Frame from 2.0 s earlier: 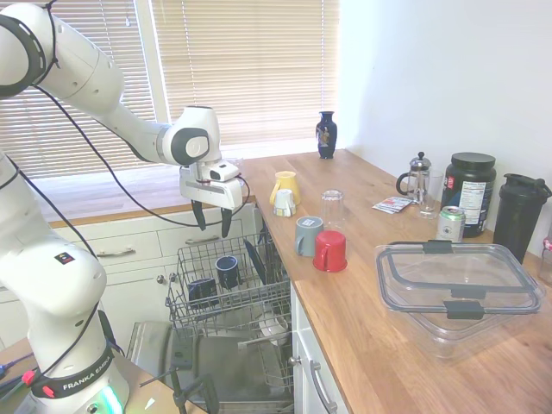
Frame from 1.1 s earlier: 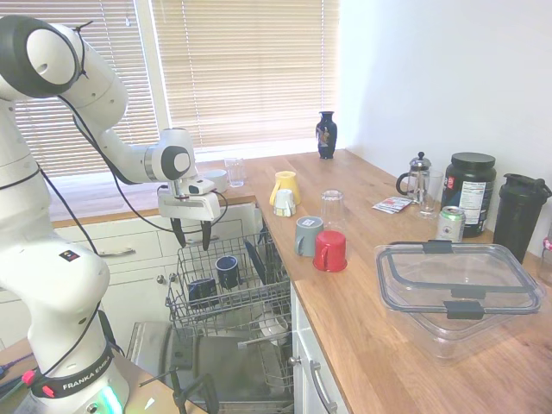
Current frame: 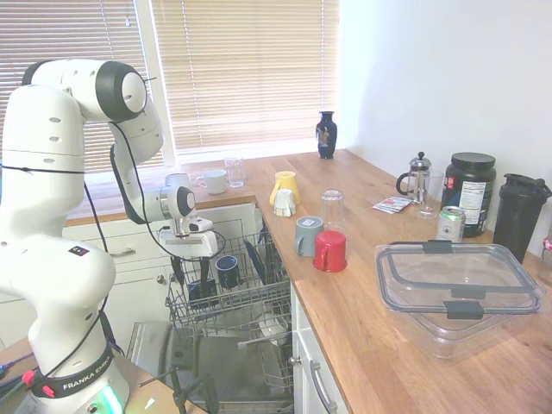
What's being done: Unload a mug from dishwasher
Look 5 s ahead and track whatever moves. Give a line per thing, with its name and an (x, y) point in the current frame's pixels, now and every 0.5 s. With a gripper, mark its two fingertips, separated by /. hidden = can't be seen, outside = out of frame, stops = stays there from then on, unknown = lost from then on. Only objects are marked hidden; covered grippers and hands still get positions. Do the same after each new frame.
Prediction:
large dark navy mug: (203, 292) (203, 292) (203, 292) (203, 292) (203, 292) (203, 292) (203, 292) (203, 292) (203, 289) (204, 284) (209, 279)
gripper: (204, 281)/(184, 280) (203, 290)/(181, 291) (206, 296)/(184, 298) (207, 301)/(185, 303) (207, 302)/(185, 304) (207, 302)/(185, 304) (204, 302)/(189, 304) (200, 303)/(195, 303) (200, 299)/(197, 299) (200, 283)/(197, 283) (206, 273)/(203, 273)

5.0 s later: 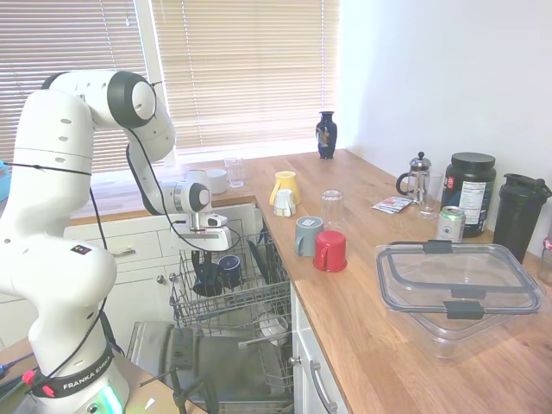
large dark navy mug: (209, 279) (216, 266) (216, 258) (229, 241) (249, 219) (267, 210) (271, 210) (282, 218) (287, 210) (284, 212) (283, 216)
gripper: (206, 273)/(203, 273) (213, 253)/(210, 253) (219, 240)/(216, 240) (231, 227)/(228, 226) (251, 205)/(248, 204) (268, 192)/(265, 191) (275, 190)/(272, 190) (283, 201)/(280, 202) (291, 195)/(288, 195) (283, 190)/(280, 190) (288, 199)/(285, 199)

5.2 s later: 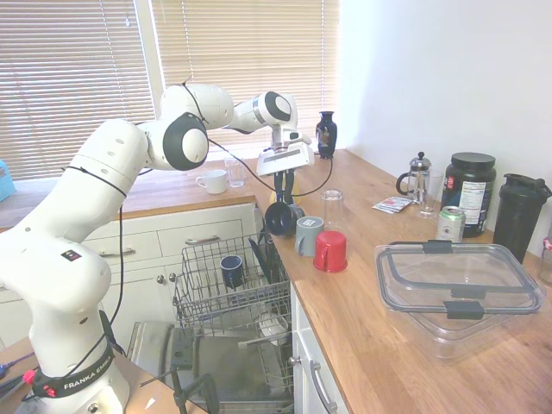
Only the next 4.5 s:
gripper: (286, 200)/(283, 200) (286, 200)/(283, 201) (291, 209)/(289, 210) (297, 213)/(295, 213) (306, 214)/(303, 214) (305, 209)/(302, 209) (308, 209)/(302, 209) (311, 191)/(298, 189) (297, 176)/(279, 173) (268, 200)/(249, 194)

